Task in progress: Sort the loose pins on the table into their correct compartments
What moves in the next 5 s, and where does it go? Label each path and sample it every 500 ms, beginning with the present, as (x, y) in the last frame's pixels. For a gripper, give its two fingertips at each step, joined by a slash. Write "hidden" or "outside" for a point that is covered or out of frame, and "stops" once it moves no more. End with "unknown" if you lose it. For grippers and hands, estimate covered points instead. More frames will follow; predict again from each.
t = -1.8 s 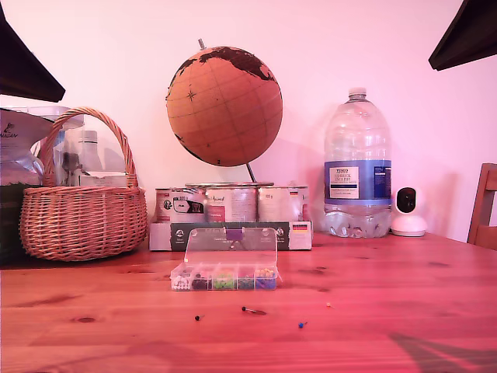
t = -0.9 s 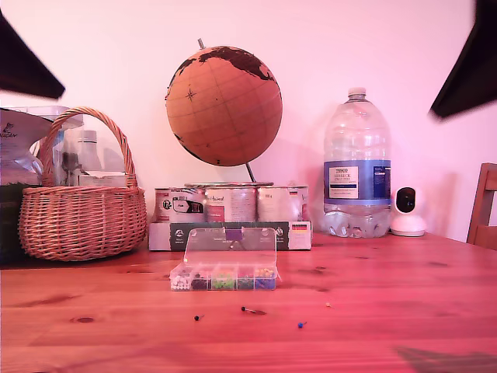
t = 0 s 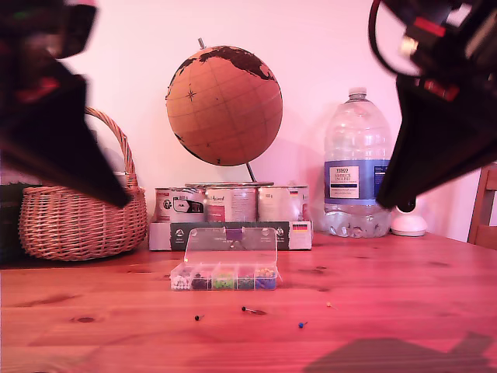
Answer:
robot's left gripper: (127, 205)/(127, 205) (163, 236)/(163, 236) (193, 221)/(194, 221) (191, 245)/(200, 243) (187, 282)/(200, 281) (186, 291)/(202, 291) (185, 285)/(200, 285) (187, 284)/(203, 284) (190, 310)/(205, 311) (189, 317)/(204, 318) (189, 317)/(204, 318)
robot's right gripper: (380, 207)/(381, 207) (381, 224)/(382, 224) (381, 224)/(382, 225) (376, 219)/(376, 219) (374, 218)/(375, 218) (374, 218)/(374, 218) (372, 216)/(372, 216) (369, 213)/(370, 213) stops

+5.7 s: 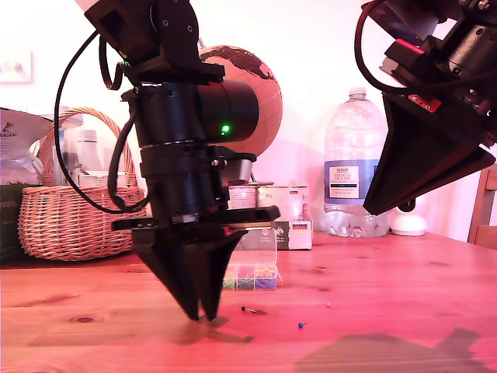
robot's left gripper: (194, 319)/(209, 320) (194, 319)/(204, 320) (198, 319)/(199, 320) (197, 307)/(198, 308) (211, 257)/(212, 257) (216, 175)/(217, 174) (201, 209)/(202, 209) (215, 233)/(216, 232) (209, 228)/(210, 228) (202, 260)/(202, 260) (202, 260)/(203, 260)

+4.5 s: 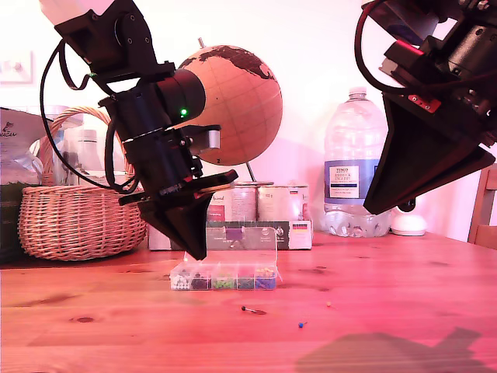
robot's left gripper: (202, 260)/(202, 260) (202, 260)/(203, 260) (200, 260)/(204, 260) (220, 232)/(220, 232) (252, 227)/(252, 227) (235, 243)/(234, 243) (235, 251)/(232, 256) (243, 259)/(239, 264) (245, 289)/(241, 295) (249, 300)/(245, 306) (247, 306)/(243, 312)

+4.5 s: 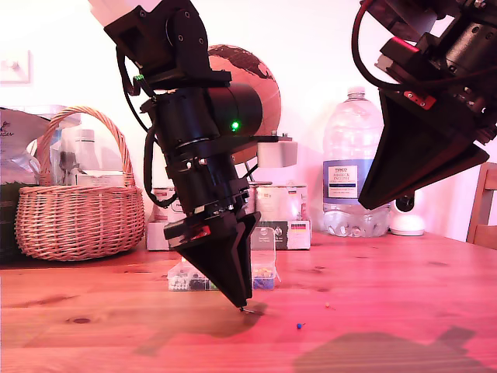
robot's left gripper: (249, 300)/(245, 306) (247, 306)/(243, 312) (243, 309)/(240, 312) (245, 309)/(243, 312) (244, 311)/(243, 311) (235, 300)/(235, 301) (246, 268)/(246, 268) (213, 256)/(213, 256) (208, 252)/(208, 252) (203, 258)/(202, 259) (206, 263)/(206, 263)

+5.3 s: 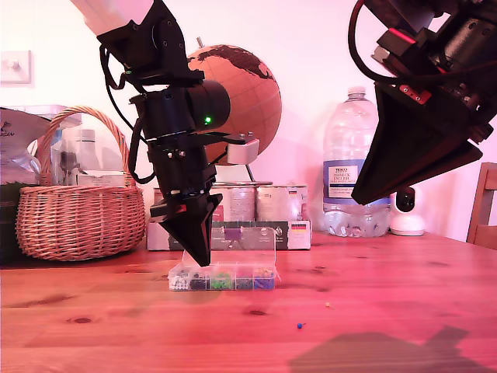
robot's left gripper: (207, 265)/(206, 266) (206, 265)/(206, 266) (206, 264)/(203, 267) (207, 265)/(207, 266) (222, 204)/(222, 204) (234, 194)/(234, 194) (222, 87)/(222, 87) (192, 186)/(193, 186) (181, 266)/(181, 266) (211, 218)/(211, 218) (212, 221)/(212, 221)
robot's right gripper: (355, 202)/(356, 202) (355, 202)/(356, 202) (355, 202)/(356, 202) (355, 202)/(356, 202) (356, 202)/(356, 202) (403, 212)/(404, 212) (422, 210)/(423, 210) (414, 172)/(415, 172) (359, 115)/(360, 116) (367, 184)/(368, 185) (366, 235)/(368, 236)

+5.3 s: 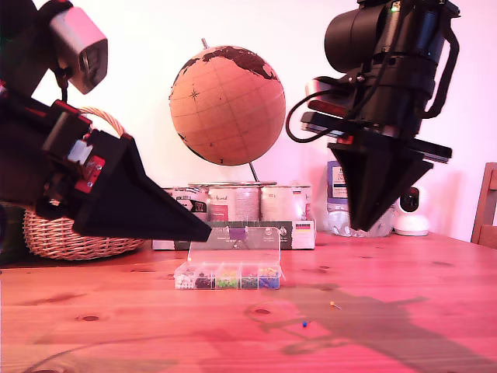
robot's right gripper: (358, 232)/(364, 233) (307, 211)/(314, 213) (326, 232)/(333, 234) (333, 270)/(345, 271) (315, 279)/(327, 280) (327, 293)/(339, 293) (324, 300)/(336, 300) (325, 307)/(338, 306) (327, 310)/(339, 309) (327, 309)/(334, 309) (328, 310)/(333, 309)

